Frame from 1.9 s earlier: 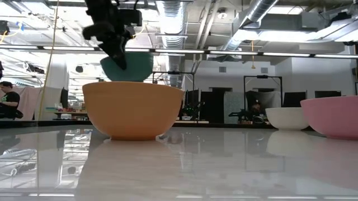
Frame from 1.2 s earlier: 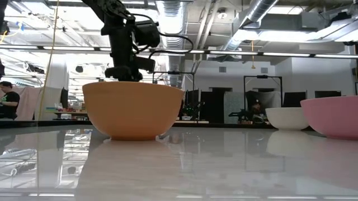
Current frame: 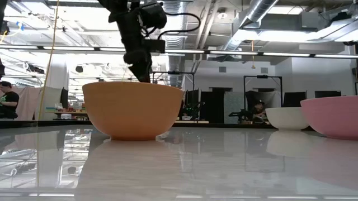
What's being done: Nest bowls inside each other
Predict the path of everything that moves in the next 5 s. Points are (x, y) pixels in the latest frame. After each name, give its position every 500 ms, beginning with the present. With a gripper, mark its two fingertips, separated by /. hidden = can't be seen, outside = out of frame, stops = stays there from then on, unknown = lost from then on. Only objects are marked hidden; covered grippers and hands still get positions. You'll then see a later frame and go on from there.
blue bowl: hidden hidden hidden hidden hidden hidden hidden hidden (2, 99) (29, 83) (98, 35)
robot's left gripper: (146, 87)/(145, 88) (175, 19)/(176, 14) outside outside (46, 50)/(23, 36) outside outside outside outside (30, 75)/(30, 75) (80, 37)/(80, 37)

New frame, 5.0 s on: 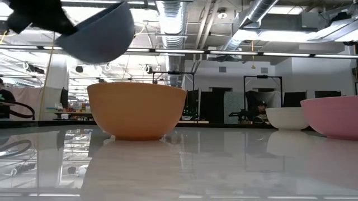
blue bowl: (98, 35) (120, 22) (124, 32) (126, 33) (128, 34) (130, 42) (136, 46) (147, 58) (148, 76) (139, 77) hidden
robot's left gripper: (80, 37)/(80, 37) (102, 17)/(102, 17) (107, 25)/(107, 25) (108, 26)/(108, 26) (110, 25)/(110, 25) (112, 25)/(116, 26) (118, 18)/(129, 22) outside outside outside outside
robot's right gripper: outside outside outside (151, 6)/(158, 8) (151, 24)/(158, 25) (157, 39)/(158, 39) (158, 48)/(158, 48) (166, 65)/(166, 65) (161, 75)/(161, 75) (150, 85)/(151, 86) (156, 99)/(157, 100)

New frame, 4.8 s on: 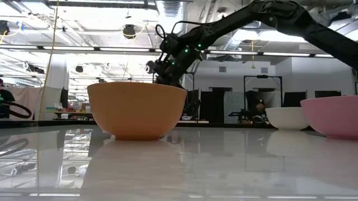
white bowl: (289, 118) (289, 118) (289, 118) (289, 118) (289, 118) (289, 118) (289, 118) (289, 118) (284, 115) (257, 104) (226, 91)
robot's left gripper: outside outside (97, 2)/outside (105, 9)/outside outside outside outside outside outside outside outside
robot's right gripper: (152, 97)/(153, 97) (154, 99)/(158, 101) (155, 72)/(162, 77) (228, 41)/(232, 42) (271, 72)/(277, 69) (268, 100)/(276, 98) (268, 106)/(275, 104) (272, 122)/(277, 119) (273, 119)/(273, 119) (250, 102)/(250, 102) (216, 89)/(216, 89)

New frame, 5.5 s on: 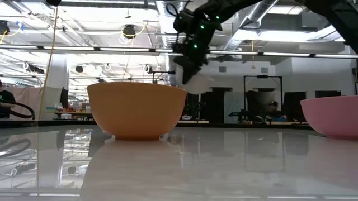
white bowl: (194, 79) (159, 63) (154, 66) (149, 75) (147, 85) (147, 91) hidden hidden hidden hidden hidden
robot's left gripper: outside outside outside outside outside outside outside outside (91, 3)/outside outside outside
robot's right gripper: (182, 83)/(182, 83) (155, 68)/(155, 68) (156, 71)/(156, 71) (149, 83)/(149, 83) (148, 95)/(148, 95) (148, 96)/(147, 95) (148, 90)/(147, 88) (139, 58)/(139, 57) (134, 67)/(134, 67) (145, 82)/(145, 82) (148, 87)/(148, 86)

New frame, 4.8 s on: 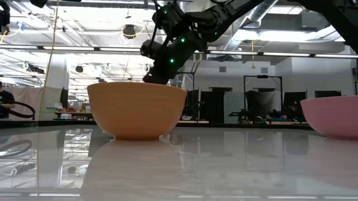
robot's right gripper: (148, 86)/(148, 86) (147, 86)/(147, 86) (145, 70)/(145, 70) (168, 53)/(168, 53) (163, 71)/(163, 71) (163, 81)/(163, 81) (163, 87)/(163, 87) (189, 68)/(190, 68) (276, 55)/(278, 56) (316, 47)/(317, 50) (324, 71)/(325, 72)

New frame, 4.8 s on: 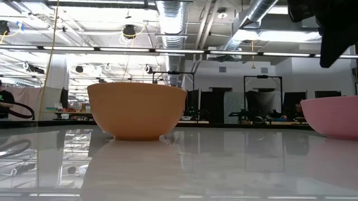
pink bowl: (343, 117) (343, 117) (343, 117) (343, 117) (342, 117) (342, 117) (342, 117) (336, 116) (326, 113) (272, 114) (218, 92)
robot's right gripper: (326, 63)/(327, 65) (311, 54)/(312, 57) (341, 57)/(344, 59) (345, 78)/(350, 77) (330, 99)/(336, 98) (330, 100)/(335, 99) (314, 82)/(320, 87) (321, 111)/(326, 107) (316, 118)/(316, 118) (251, 113)/(251, 113) (198, 86)/(199, 86)

